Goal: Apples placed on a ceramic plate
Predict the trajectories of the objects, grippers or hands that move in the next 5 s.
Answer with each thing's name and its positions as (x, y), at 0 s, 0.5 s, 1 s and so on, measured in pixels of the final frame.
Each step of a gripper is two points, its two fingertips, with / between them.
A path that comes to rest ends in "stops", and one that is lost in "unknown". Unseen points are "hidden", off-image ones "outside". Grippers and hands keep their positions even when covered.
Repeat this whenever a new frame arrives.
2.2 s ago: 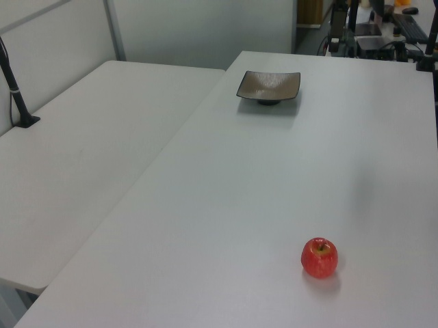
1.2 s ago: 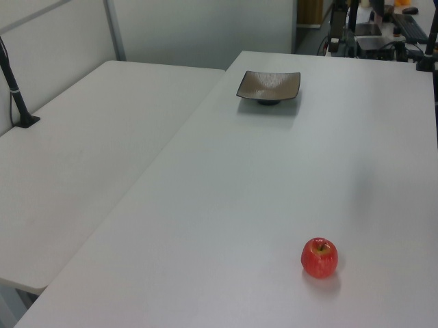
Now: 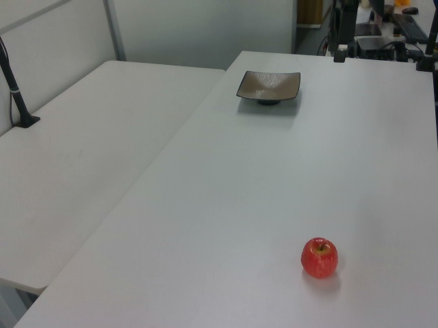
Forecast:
red apple: (320, 258) (320, 258) (320, 258) (320, 258) (320, 258) (320, 258) (319, 258) (319, 258) (315, 245) (307, 185) (306, 116)
black two-finger gripper: (339, 61)/(334, 51) (356, 83)/(341, 70) (366, 140)/(343, 120) (350, 199)/(327, 174) (337, 235)/(314, 207) (332, 261)/(309, 232) (330, 274)/(308, 244) (328, 276)/(310, 249) (322, 263)/(308, 239) (313, 202)/(303, 181) (311, 131)/(302, 114)

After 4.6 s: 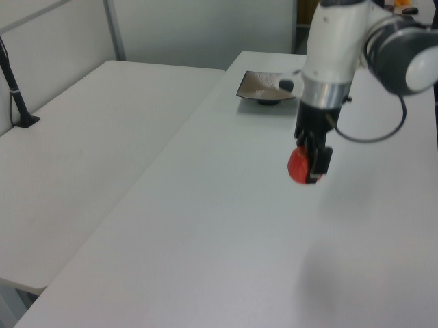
red apple: (305, 165) (306, 97) (304, 73) (288, 57) (277, 61) (273, 73) (273, 82) (270, 85) stops
black two-finger gripper: (311, 182)/(301, 162) (311, 111)/(302, 96) (308, 85)/(302, 72) (288, 68)/(287, 58) (275, 72)/(276, 61) (270, 83)/(272, 73) (270, 92)/(271, 82) (269, 95)/(271, 83) (266, 90)/(270, 76) (271, 61)/(274, 49) (295, 28)/(298, 20)

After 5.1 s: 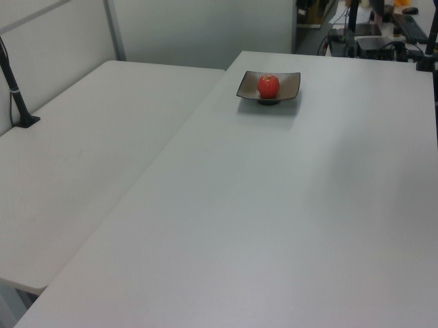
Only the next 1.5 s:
black two-finger gripper: (300, 22)/(302, 15) (321, 34)/(336, 24) (333, 50)/(346, 38) (320, 55)/(327, 44)

